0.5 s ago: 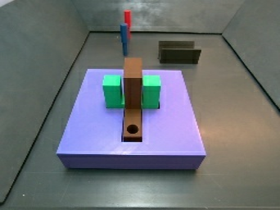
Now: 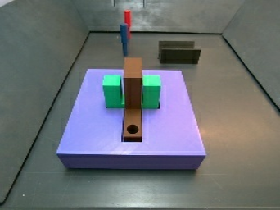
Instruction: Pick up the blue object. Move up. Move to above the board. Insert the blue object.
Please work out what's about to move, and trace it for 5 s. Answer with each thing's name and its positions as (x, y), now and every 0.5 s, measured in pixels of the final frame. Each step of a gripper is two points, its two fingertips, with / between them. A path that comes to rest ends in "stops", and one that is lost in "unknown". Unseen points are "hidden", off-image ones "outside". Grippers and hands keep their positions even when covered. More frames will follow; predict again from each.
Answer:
blue peg: (124, 39) (124, 39) (124, 39) (124, 38) (124, 37) (126, 34) (128, 31) (127, 24) hidden hidden hidden
gripper: (144, 5)/(114, 4) (141, 25)/(113, 24) (136, 32)/(110, 30) (136, 33)/(110, 31) (130, 32)/(118, 31) (131, 28)/(119, 27) (134, 26)/(122, 26) (133, 11)/(120, 11) outside outside outside

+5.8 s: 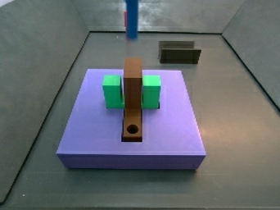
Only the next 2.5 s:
blue peg: (132, 5) (140, 40) (139, 73) (130, 97) (130, 109) (131, 119)
gripper: outside (165, 7)/(127, 6) (155, 65)/(123, 63) (143, 94)/(116, 91) (142, 106)/(116, 102) (143, 116)/(119, 112)

